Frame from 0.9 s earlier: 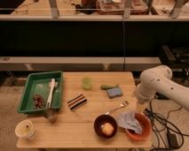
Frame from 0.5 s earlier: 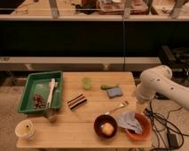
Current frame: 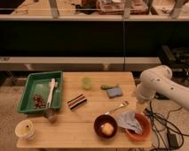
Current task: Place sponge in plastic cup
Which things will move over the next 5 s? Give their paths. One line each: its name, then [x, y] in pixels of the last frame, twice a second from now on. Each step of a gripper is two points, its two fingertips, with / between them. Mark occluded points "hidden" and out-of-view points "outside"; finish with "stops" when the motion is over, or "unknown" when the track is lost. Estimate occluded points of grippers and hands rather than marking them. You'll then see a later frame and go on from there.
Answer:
robot's right gripper: [137, 112]/[132, 96] [137, 112]/[132, 96] [137, 112]/[132, 96] [137, 112]/[132, 96] [133, 104]/[128, 89] [124, 94]/[119, 81] [121, 96]/[116, 84] [120, 98]/[115, 85] [121, 97]/[117, 85] [120, 96]/[117, 87] [120, 94]/[118, 86]

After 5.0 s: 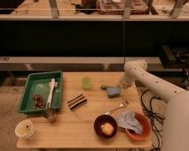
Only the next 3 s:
blue sponge: [114, 91] [112, 83] [97, 80] [86, 78] [85, 78] [85, 80] [86, 80]
robot's right gripper: [120, 94]/[118, 86] [120, 87]/[117, 79] [104, 82]/[100, 73] [93, 80]/[90, 72] [93, 81]/[90, 73] [93, 84]/[88, 71] [94, 85]/[88, 71]

